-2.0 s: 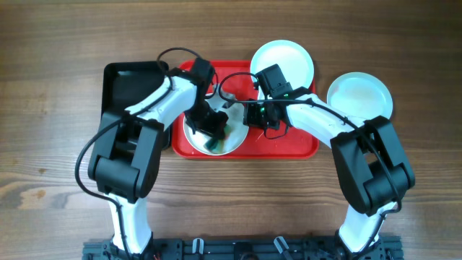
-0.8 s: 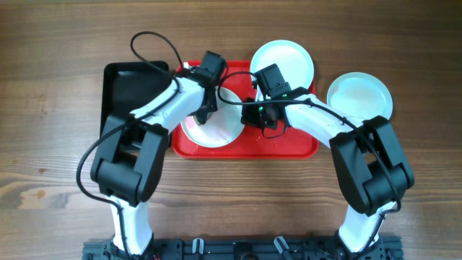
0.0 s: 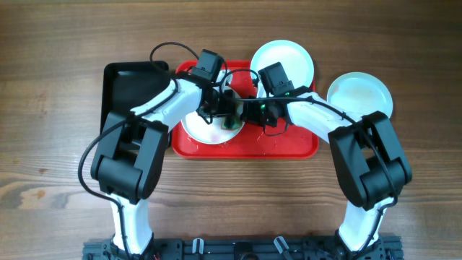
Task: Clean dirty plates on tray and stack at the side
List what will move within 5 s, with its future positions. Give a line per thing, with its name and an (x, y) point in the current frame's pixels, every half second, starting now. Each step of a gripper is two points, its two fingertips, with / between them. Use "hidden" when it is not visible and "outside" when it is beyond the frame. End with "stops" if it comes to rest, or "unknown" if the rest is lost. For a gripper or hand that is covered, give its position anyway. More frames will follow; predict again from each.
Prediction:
white plate: (213, 115) (206, 123) (209, 117) (208, 120) (208, 125) (209, 122) (207, 123) (205, 124) (210, 124) (234, 117) (255, 108)
green and yellow sponge: (232, 121) (211, 123) (221, 123) (210, 119) (200, 126) (221, 127) (215, 122) (205, 122) (187, 108) (173, 96) (171, 97)
robot's left gripper: (231, 112)/(231, 112) (206, 116)/(206, 116) (223, 125)/(223, 125) (199, 101)/(199, 101) (186, 122)/(187, 122) (224, 122)/(224, 122) (218, 105)/(218, 105) (198, 115)/(198, 115) (186, 91)/(186, 91) (166, 85)/(166, 85) (166, 85)/(166, 85)
robot's right gripper: (242, 118)/(242, 118) (236, 123)/(236, 123) (238, 122)/(238, 122) (238, 120)/(238, 121) (235, 123)/(235, 124) (238, 122)/(238, 122) (238, 121)/(238, 121) (235, 124)/(235, 124) (236, 125)/(237, 125) (270, 115)/(270, 115) (297, 109)/(298, 109)

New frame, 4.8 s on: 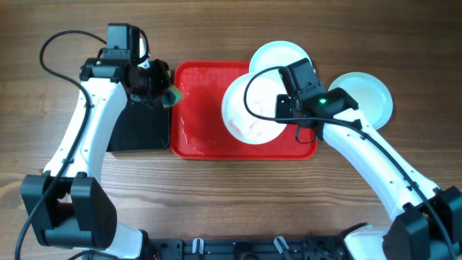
white plate: (255, 108) (256, 107) (237, 85) (236, 65) (237, 60) (238, 71) (239, 85) (240, 99) (306, 74) (367, 88) (360, 102)
robot's right gripper: (290, 108)/(291, 108) (286, 102)/(286, 102) (272, 88)/(272, 88) (265, 68)/(265, 67) (266, 65)/(266, 64) (263, 82)/(263, 82) (263, 79)/(263, 79) (270, 89)/(270, 89) (337, 84)/(338, 84) (398, 108)/(398, 108) (384, 115)/(396, 126)

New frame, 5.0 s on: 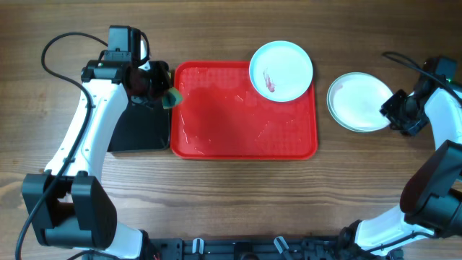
light blue plate: (281, 71) (281, 71) (281, 71) (271, 81) (260, 90) (253, 93) (247, 96) (242, 99) (240, 102) (241, 95) (237, 98)
robot's right gripper: (384, 115)/(396, 126) (359, 96)/(375, 108) (301, 78)/(314, 85) (297, 96)/(304, 100) (286, 110)/(286, 110) (265, 100)/(284, 102) (269, 91)/(277, 90) (274, 108)/(274, 108) (266, 101)/(272, 104) (268, 103)/(269, 103) (263, 99)/(268, 100)

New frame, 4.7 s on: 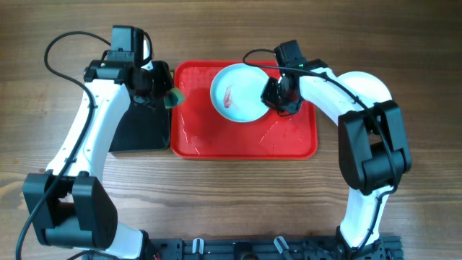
light blue plate: (242, 92) (235, 101) (227, 110) (227, 113) (228, 116) (227, 113) (227, 114) stops
green and yellow sponge: (173, 97) (183, 101) (193, 105) (203, 116) (214, 129) (238, 124) (224, 111) (224, 122) (232, 120) (221, 122) (213, 127)
robot's left gripper: (168, 87)/(168, 86) (168, 86)/(168, 86) (183, 90)/(184, 90) (204, 103)/(204, 103) (220, 120)/(220, 120) (240, 114)/(240, 114) (213, 96)/(213, 96) (223, 119)/(223, 119) (236, 113)/(237, 113) (211, 100)/(211, 100) (217, 119)/(217, 119)
robot's right gripper: (267, 104)/(271, 106) (263, 101)/(264, 102) (255, 109)/(255, 109) stops

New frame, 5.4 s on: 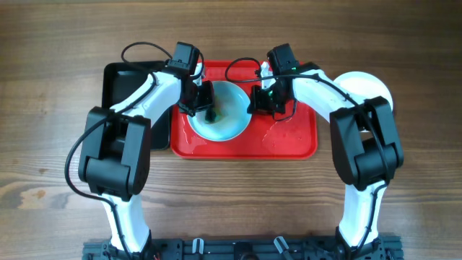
light blue plate: (219, 110) (218, 111) (220, 107) (217, 109) (217, 120) (218, 111) (218, 109) (218, 114) (220, 111) (241, 98) (262, 86)
green and yellow sponge: (214, 114) (213, 116) (237, 112) (207, 104) (200, 126) (228, 124) (218, 112) (204, 122) (216, 108) (199, 86) (190, 83)
robot's left gripper: (209, 105)/(209, 105) (215, 108)/(215, 108) (236, 102)/(236, 102) (199, 96)/(199, 96) (198, 121)/(198, 121) (234, 122)/(234, 122) (214, 99)/(214, 99) (196, 116)/(196, 116) (229, 109)/(230, 109) (188, 72)/(188, 72) (191, 76)/(191, 76)
robot's right gripper: (249, 111)/(249, 112) (248, 112)/(248, 112) (249, 112)/(249, 112) (247, 111)/(247, 111) (246, 112)/(247, 112) (248, 112)/(248, 112) (247, 112)/(247, 112) (246, 113)/(247, 113) (249, 112)/(249, 113) (268, 109)/(268, 109) (307, 86)/(307, 86)

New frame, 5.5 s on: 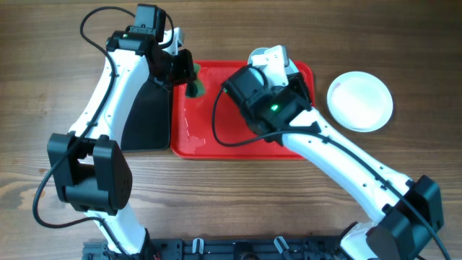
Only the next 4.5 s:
light blue plate: (276, 78) (287, 72) (292, 69) (262, 90) (289, 79) (337, 70) (348, 85) (358, 100) stops
green and yellow sponge: (194, 84) (194, 84) (194, 84) (194, 84) (194, 84) (194, 85) (194, 85) (193, 86) (167, 100) (146, 110)
robot's left gripper: (193, 77)/(194, 77) (193, 77)/(193, 77) (193, 77)/(193, 77) (193, 78)/(193, 78) (193, 78)/(193, 78) (193, 78)/(193, 78) (193, 78)/(193, 78) (192, 79)/(192, 79) (138, 90)/(139, 90) (139, 102)/(144, 100)
robot's right gripper: (301, 76)/(301, 76) (308, 68)/(308, 68) (309, 67)/(309, 67) (287, 82)/(288, 82) (315, 75)/(315, 75) (393, 84)/(393, 84) (394, 112)/(395, 112) (366, 101)/(378, 109) (322, 80)/(349, 88) (311, 85)/(340, 91)

